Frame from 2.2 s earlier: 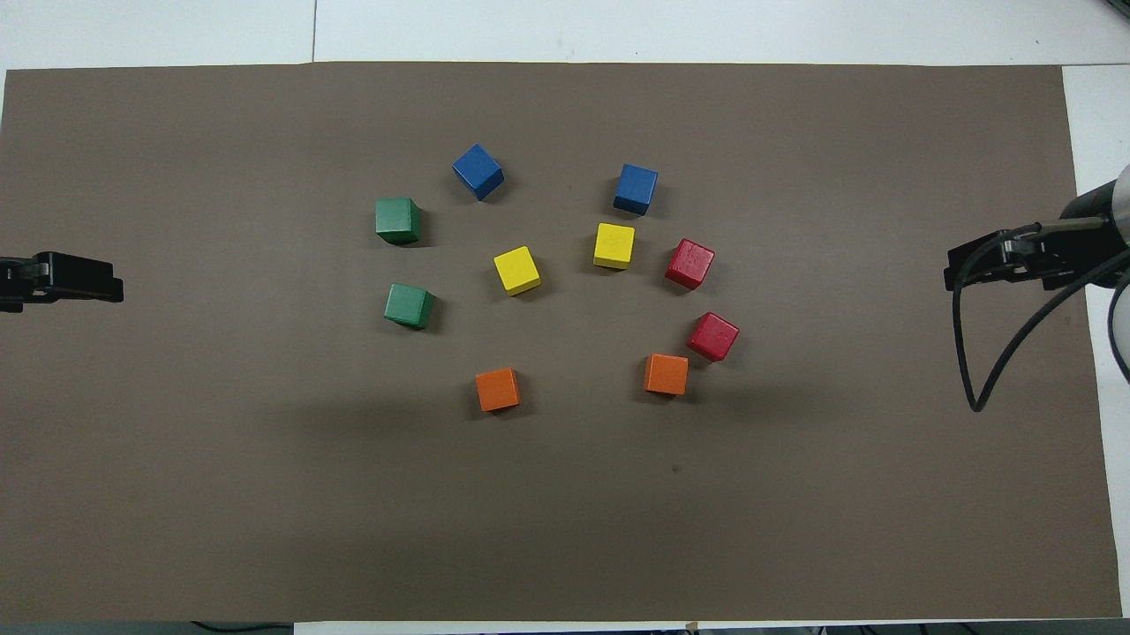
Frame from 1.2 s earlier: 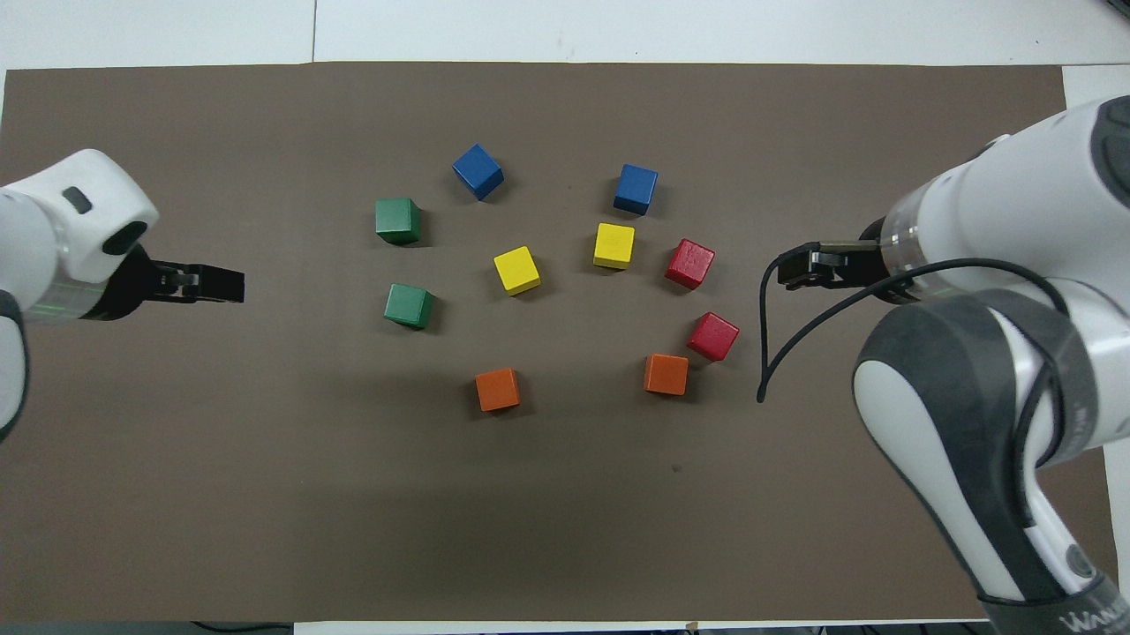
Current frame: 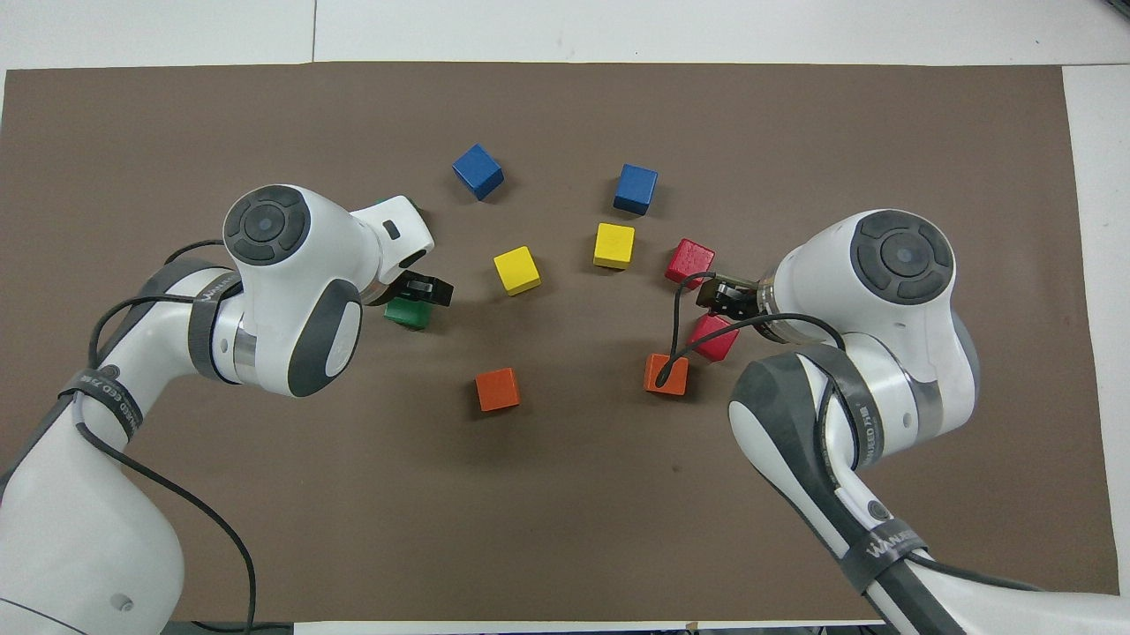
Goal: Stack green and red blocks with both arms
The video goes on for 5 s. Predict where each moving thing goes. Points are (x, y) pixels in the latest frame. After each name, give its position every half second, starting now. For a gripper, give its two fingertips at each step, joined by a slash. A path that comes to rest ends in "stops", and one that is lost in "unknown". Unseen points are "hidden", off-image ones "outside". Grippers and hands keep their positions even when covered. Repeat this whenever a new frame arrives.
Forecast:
green block: (408, 307) (408, 307) (406, 306) (337, 279) (150, 287) (125, 309) (140, 310) stops
red block: (713, 335) (713, 335) (713, 335) (713, 335) (711, 337) (713, 331) (777, 300) (886, 264) (903, 278) (907, 289) (905, 294)
robot's left gripper: (434, 292)/(374, 280) (434, 304)/(376, 291) (425, 304)/(392, 299) (354, 272)/(318, 271) (161, 285)/(124, 286) (144, 304)/(108, 308) (163, 303)/(129, 306) (167, 301)/(112, 303) (150, 265)/(84, 265) (297, 210)/(227, 214) (404, 205)/(341, 208)
robot's right gripper: (780, 333)/(716, 309) (758, 332)/(696, 309) (750, 327)/(690, 306) (740, 327)/(687, 307) (736, 328)/(689, 311) (731, 324)/(697, 313) (883, 249)/(843, 246) (925, 244)/(886, 244) (921, 262)/(884, 264) (930, 274)/(894, 276) (927, 279)/(891, 282)

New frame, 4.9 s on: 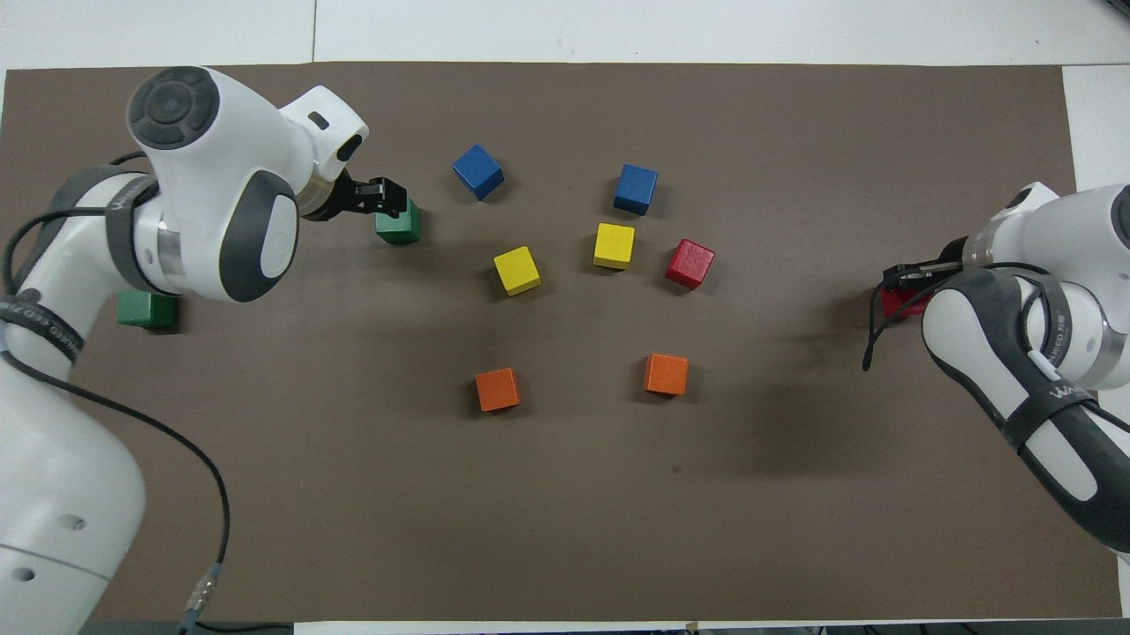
green block: (397, 220) (397, 220) (397, 220) (398, 221) (397, 221) (309, 210) (147, 241) (108, 281) (105, 295) (115, 300) (117, 300)
robot's left gripper: (395, 207)/(330, 210) (406, 198)/(344, 201) (412, 204)/(353, 207) (422, 211)/(373, 213) (414, 214)/(380, 215) (319, 194)/(282, 198) (158, 241)/(118, 240) (125, 286)/(87, 284) (140, 295)/(103, 294) stops
robot's right gripper: (926, 281)/(890, 283) (926, 275)/(891, 278) (922, 275)/(887, 277) (924, 275)/(886, 277) (942, 263)/(880, 268) (901, 226)/(831, 222) (786, 244)/(717, 229) (751, 259)/(694, 238) (743, 254)/(687, 229) (733, 248)/(678, 224) (720, 256)/(667, 233)

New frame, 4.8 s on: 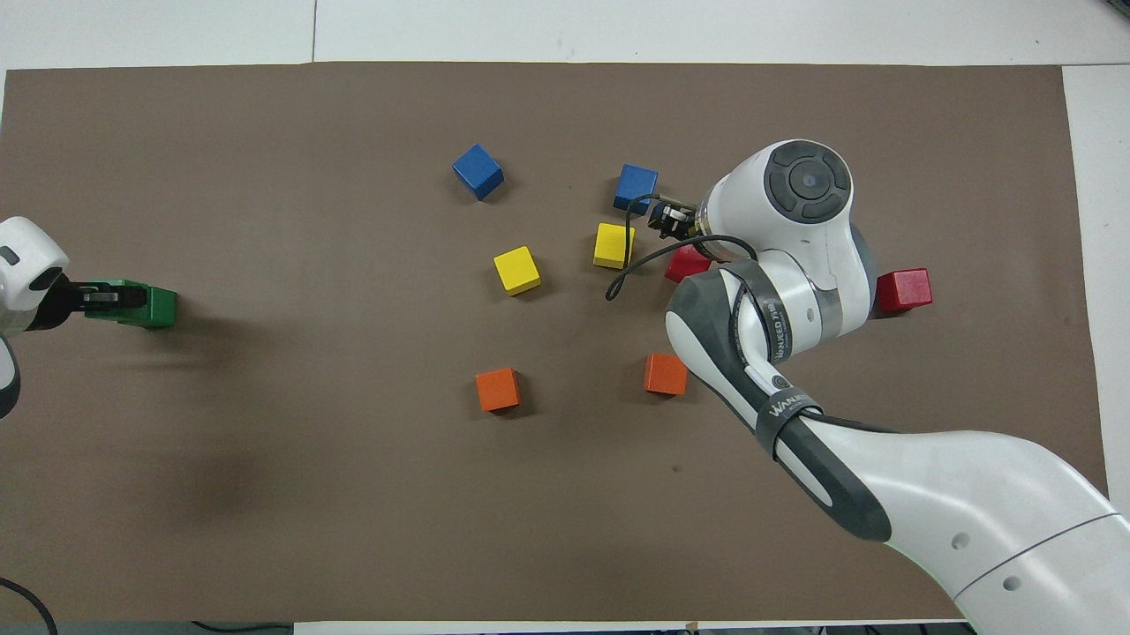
red block: (689, 263) (689, 263) (690, 265) (727, 253) (838, 250) (919, 273) (927, 282) stops
robot's left gripper: (136, 294)/(99, 295) (135, 293)/(98, 293) (138, 295)/(96, 295) (146, 292)/(80, 292) (89, 253)/(17, 252) (60, 246)/outside (73, 267)/outside (84, 271)/outside (76, 273)/outside stops
robot's right gripper: (719, 255)/(666, 233) (723, 267)/(672, 246) (716, 270)/(669, 252) (738, 254)/(704, 245) (859, 245)/(818, 244) (982, 265)/(940, 267) (961, 266)/(921, 270) (949, 277)/(911, 282) (944, 280)/(906, 285) stops

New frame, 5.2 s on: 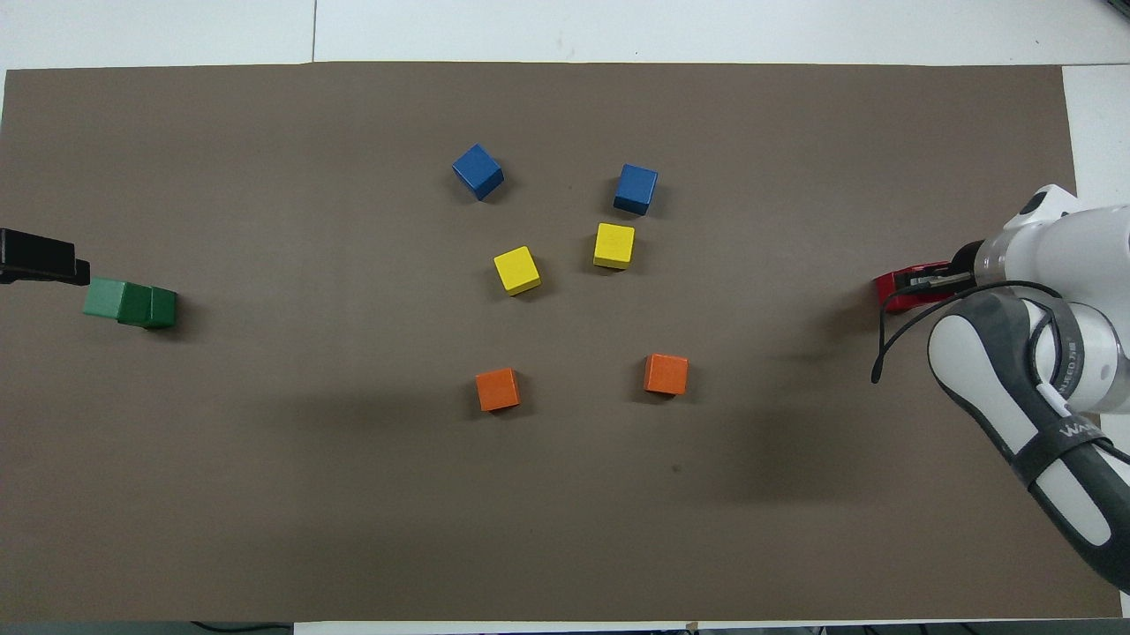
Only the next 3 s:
robot's right gripper: (940, 277)/(902, 283) (968, 256)/(901, 266) (958, 251)/(882, 256) (1031, 324)/(936, 329) (1050, 284)/(953, 288) (1053, 269)/(956, 273) (1055, 269)/(957, 273)

